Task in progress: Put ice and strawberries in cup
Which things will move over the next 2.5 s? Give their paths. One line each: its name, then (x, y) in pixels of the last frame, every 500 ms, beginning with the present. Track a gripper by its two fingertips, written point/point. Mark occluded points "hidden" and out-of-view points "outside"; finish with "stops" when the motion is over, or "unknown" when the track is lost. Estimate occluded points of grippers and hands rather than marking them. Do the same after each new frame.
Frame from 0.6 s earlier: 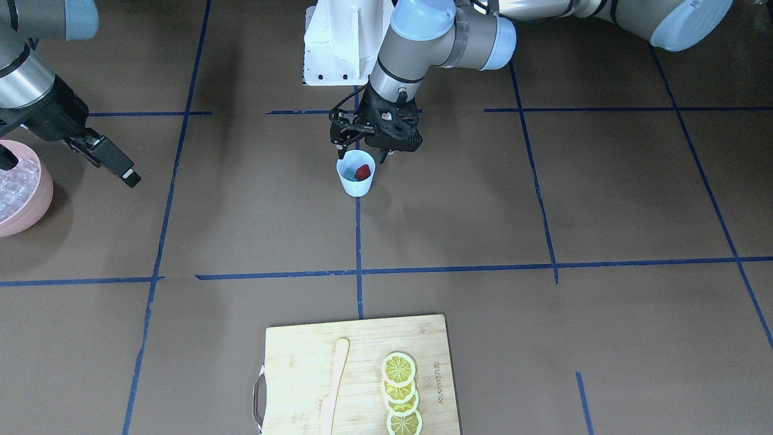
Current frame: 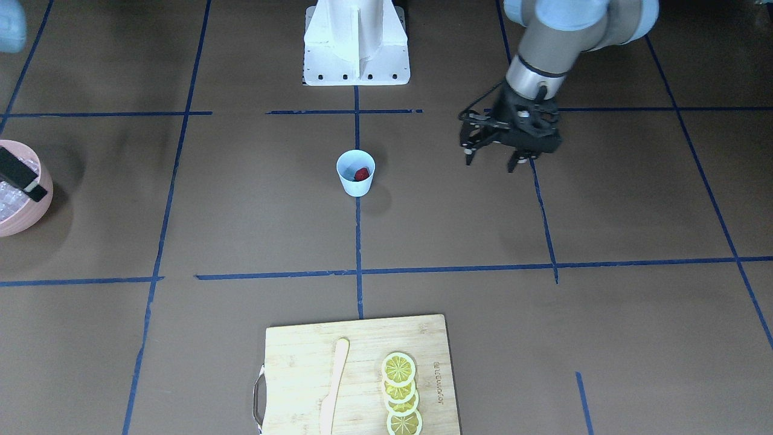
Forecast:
right gripper: (467, 164)/(510, 170) (648, 146)/(701, 154) outside outside outside outside

